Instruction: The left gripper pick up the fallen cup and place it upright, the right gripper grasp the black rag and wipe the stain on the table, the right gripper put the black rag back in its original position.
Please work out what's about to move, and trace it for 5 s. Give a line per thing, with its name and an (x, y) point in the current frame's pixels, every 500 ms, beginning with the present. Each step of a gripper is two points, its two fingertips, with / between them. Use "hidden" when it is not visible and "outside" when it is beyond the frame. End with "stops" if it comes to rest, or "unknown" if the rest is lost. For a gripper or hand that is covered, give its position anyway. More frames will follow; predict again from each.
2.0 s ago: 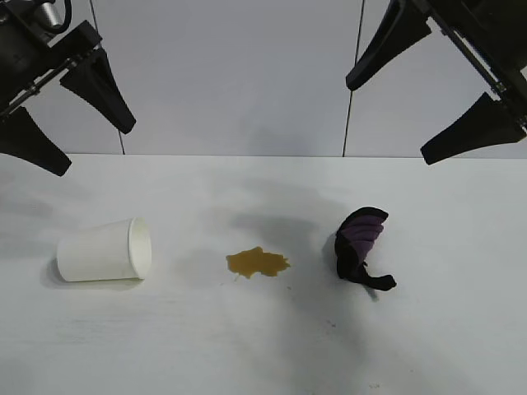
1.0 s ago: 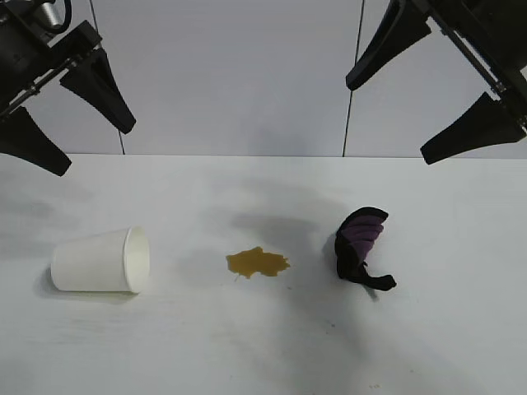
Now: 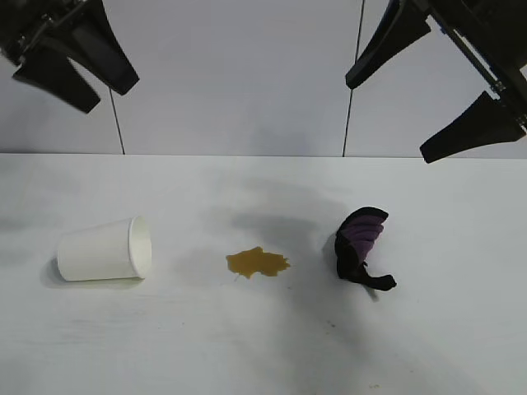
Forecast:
white paper cup: (105, 250) (104, 254) (102, 258) (102, 258) (104, 255) (105, 247) (107, 239) (129, 206) (145, 160) (145, 128) (130, 175)
left gripper: (93, 107)/(130, 87) (102, 152)/(128, 116) (110, 198)/(125, 144) (114, 248)/(121, 212) (115, 264)/(122, 229) (121, 262)/(126, 227) (127, 257)/(131, 221) (153, 224)/(153, 190) (165, 164)/(163, 136) (159, 119)/(157, 96) (141, 168)/(139, 143)

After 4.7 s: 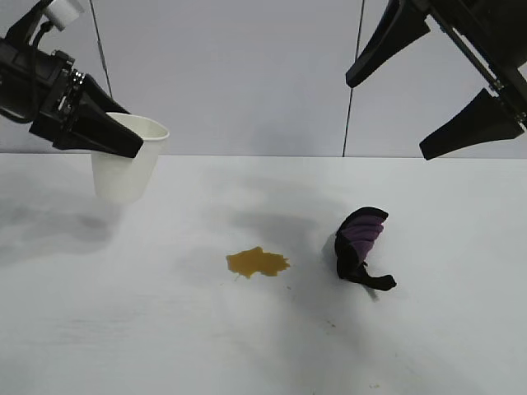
white paper cup: (128, 157) (131, 189) (132, 213) stops
left gripper: (138, 151)/(138, 125) (144, 181)/(139, 156) (147, 205)/(138, 181) (144, 206)/(133, 182) (141, 199)/(127, 177) outside outside outside outside outside outside

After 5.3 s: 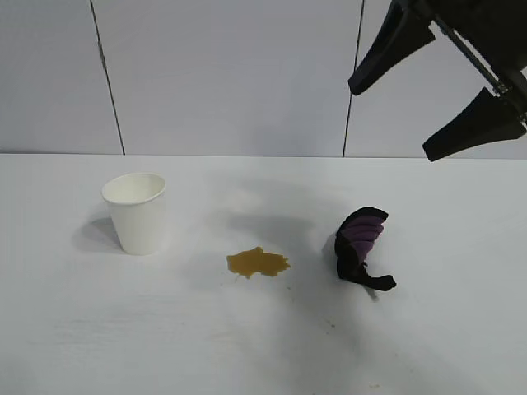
black and purple rag: (360, 247) (360, 247) (360, 247) (360, 247) (360, 247) (360, 247) (360, 247) (360, 247) (361, 242) (363, 236) (354, 230)
right gripper: (352, 89)/(426, 155) (369, 149)/(450, 187) (349, 194)/(426, 218) (334, 216)/(406, 231) (331, 228)/(402, 243) (338, 232)/(400, 245) (346, 235)/(407, 248) (344, 231)/(404, 246) (346, 225)/(385, 235) (357, 222)/(368, 225) (346, 214)/(354, 215)

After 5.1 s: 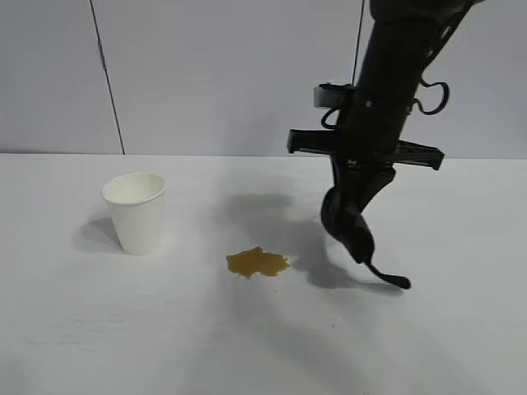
black and purple rag: (352, 229) (254, 238) (241, 263) (249, 265) (258, 271) (249, 277) (219, 262) (227, 268) (281, 256) stops
right gripper: (344, 212)/(352, 214) (248, 227)/(255, 229) (231, 257)/(238, 258) (241, 259)/(248, 260) (252, 263)/(259, 264) (241, 265)/(248, 267) (211, 252)/(218, 254) (223, 264)/(230, 266) (276, 248)/(284, 249) stops

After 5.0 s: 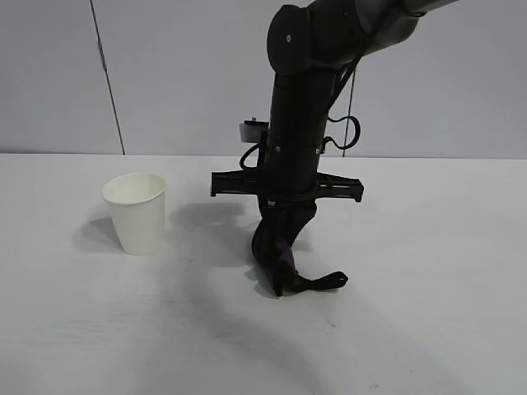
black and purple rag: (282, 257) (287, 254) (296, 255) (288, 254) (281, 252) stops
right gripper: (278, 248)/(286, 249) (282, 248)/(290, 249) (293, 251)/(301, 250) (281, 248)/(295, 250) (260, 238)/(301, 242) (240, 180)/(321, 188) (254, 60)/(348, 78) outside outside outside outside

